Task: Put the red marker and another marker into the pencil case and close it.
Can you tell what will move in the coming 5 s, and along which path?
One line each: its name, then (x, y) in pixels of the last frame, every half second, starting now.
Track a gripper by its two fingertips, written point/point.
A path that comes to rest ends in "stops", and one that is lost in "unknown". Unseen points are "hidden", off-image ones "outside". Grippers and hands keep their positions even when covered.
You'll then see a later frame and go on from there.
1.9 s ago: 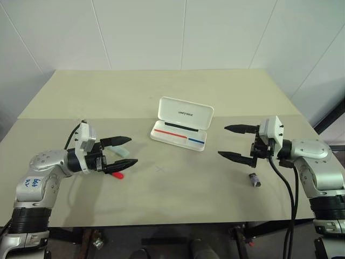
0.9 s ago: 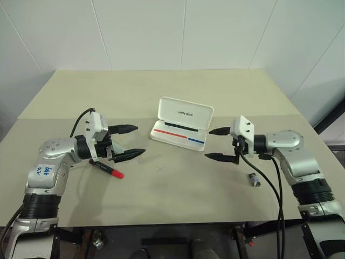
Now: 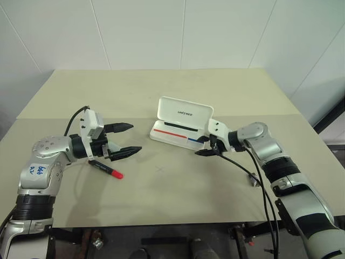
white pencil case: (182, 124) (182, 124) (180, 123) (182, 133) (180, 150) (180, 153) (181, 152) stops
left gripper: (134, 126)/(142, 147) (134, 126)/(143, 147) (133, 125)/(142, 146) (120, 135)/(128, 157) (111, 139)/(118, 162) (113, 140)/(121, 163) (115, 140)/(123, 163) (116, 142)/(125, 163) (105, 148)/(120, 161) (94, 154)/(115, 160) (83, 163)/(108, 161)
right gripper: (196, 141)/(195, 153) (194, 143)/(194, 151) (192, 145)/(191, 150) (200, 156)/(199, 162) (202, 174)/(201, 179) (202, 174)/(204, 182) (200, 168)/(208, 190) (206, 169)/(212, 192) (211, 159)/(214, 182) (217, 148)/(217, 172) (213, 143)/(212, 168)

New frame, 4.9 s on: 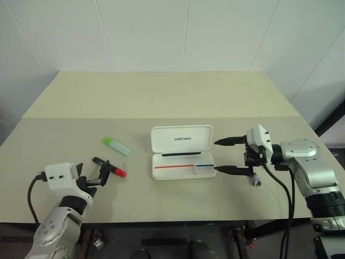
white pencil case: (183, 153) (183, 153) (183, 153) (183, 153) (183, 153) (183, 153) (185, 153) (186, 154) (188, 154) stops
black marker with red cap: (109, 167) (108, 168) (107, 170) (104, 168) (99, 162) (90, 144) (129, 116) (164, 113) (184, 142) (188, 157) (188, 161)
small dark eraser with purple sleeve: (256, 180) (256, 180) (256, 180) (256, 180) (256, 180) (257, 181) (258, 182) (259, 183) (261, 183) (262, 184) (264, 185)
left gripper: (82, 163)/(108, 160) (86, 164)/(109, 163) (90, 165)/(110, 165) (93, 164)/(108, 164) (91, 158)/(102, 159) (86, 143)/(95, 142) (128, 113)/(135, 116) (164, 110)/(170, 115) (185, 139)/(188, 146) (190, 154)/(191, 161) (191, 157)/(192, 165)
right gripper: (214, 143)/(213, 168) (208, 143)/(209, 168) (202, 143)/(204, 169) (199, 143)/(202, 168) (201, 141)/(203, 166) (203, 139)/(204, 165) (219, 134)/(218, 160) (235, 130)/(230, 156) (244, 130)/(235, 156) (240, 133)/(231, 160) (232, 137)/(225, 164)

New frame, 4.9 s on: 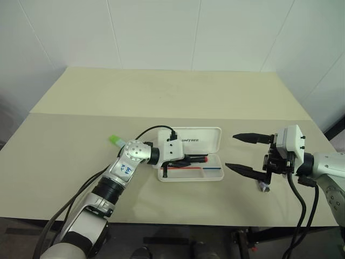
white pencil case: (190, 154) (190, 159) (190, 162) (189, 162) (188, 161) stops
black marker with red cap: (188, 160) (189, 168) (190, 173) (189, 172) stops
left gripper: (190, 157)/(191, 164) (194, 155)/(195, 171) (194, 151)/(195, 174) (181, 141)/(186, 165) (168, 130)/(177, 157) (134, 125)/(150, 141) (112, 139)/(135, 140) (113, 147)/(135, 147) (114, 148)/(133, 147) (116, 149)/(127, 148) (115, 149)/(123, 149)
right gripper: (232, 137)/(225, 164) (232, 137)/(224, 164) (232, 138)/(224, 165) (232, 138)/(224, 164) (231, 139)/(223, 164) (227, 136)/(222, 162) (225, 133)/(220, 159) stops

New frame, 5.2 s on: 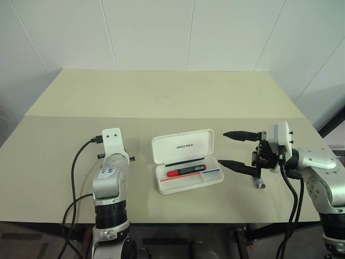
green highlighter: hidden (125, 103) (152, 107) (175, 123) (180, 146) (185, 169) (189, 180) (187, 180) stops
left gripper: (114, 149)/(122, 149) (117, 119)/(127, 120) (140, 114)/(147, 120) (160, 127)/(164, 137) (165, 147)/(169, 157) (170, 166)/(173, 177) (174, 176)/(177, 187) (172, 174)/(176, 189) (173, 167)/(179, 193) (178, 152)/(184, 178) (166, 140)/(170, 166)
right gripper: (223, 134)/(218, 161) (225, 134)/(220, 160) (230, 127)/(224, 155) (235, 127)/(228, 154) (241, 129)/(233, 154) (248, 131)/(237, 155) (251, 132)/(239, 155) (251, 133)/(239, 155) (252, 135)/(239, 156) (259, 148)/(241, 163) (267, 163)/(247, 172)

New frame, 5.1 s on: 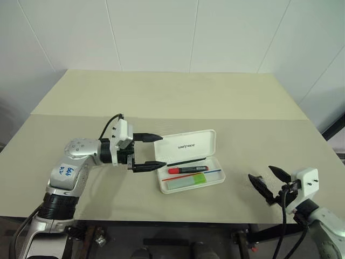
small dark eraser with purple sleeve: (261, 183) (259, 181) (258, 180) (253, 167) (229, 154) (221, 161) (213, 167) (210, 171) stops
left gripper: (163, 138)/(167, 163) (162, 138)/(164, 164) (161, 138)/(164, 164) (161, 138)/(164, 165) (160, 144)/(162, 171) (159, 147)/(161, 175) (157, 151)/(160, 178) (156, 151)/(159, 179) (154, 149)/(157, 177) (147, 146)/(151, 172) (147, 151)/(148, 161)
right gripper: (268, 166)/(249, 174) (267, 178)/(246, 183) (261, 176)/(255, 179) (255, 164)/(249, 167) (228, 150)/(225, 156) (219, 157)/(218, 163) (211, 163)/(211, 169) (207, 165)/(209, 176) (208, 158)/(212, 180) (216, 142)/(217, 168) (223, 143)/(220, 169)

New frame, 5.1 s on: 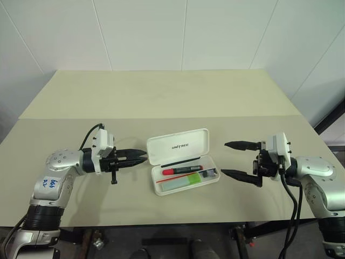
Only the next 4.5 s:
white pencil case: (182, 162) (182, 162) (184, 162) (186, 163) (188, 167) (189, 171) (190, 174) stops
left gripper: (147, 153)/(148, 159) (142, 137)/(143, 139) (147, 135)/(148, 136) (158, 137)/(160, 138) (167, 149)/(168, 150) (175, 165)/(176, 167) (182, 177)/(183, 179) (186, 167)/(186, 169) (168, 149)/(172, 160) (147, 134)/(154, 158)
right gripper: (224, 144)/(220, 170) (226, 146)/(222, 172) (228, 146)/(223, 172) (230, 147)/(225, 172) (233, 147)/(227, 172) (238, 147)/(230, 172) (241, 147)/(231, 172) (240, 145)/(229, 169) (235, 141)/(226, 165) (232, 137)/(224, 160)

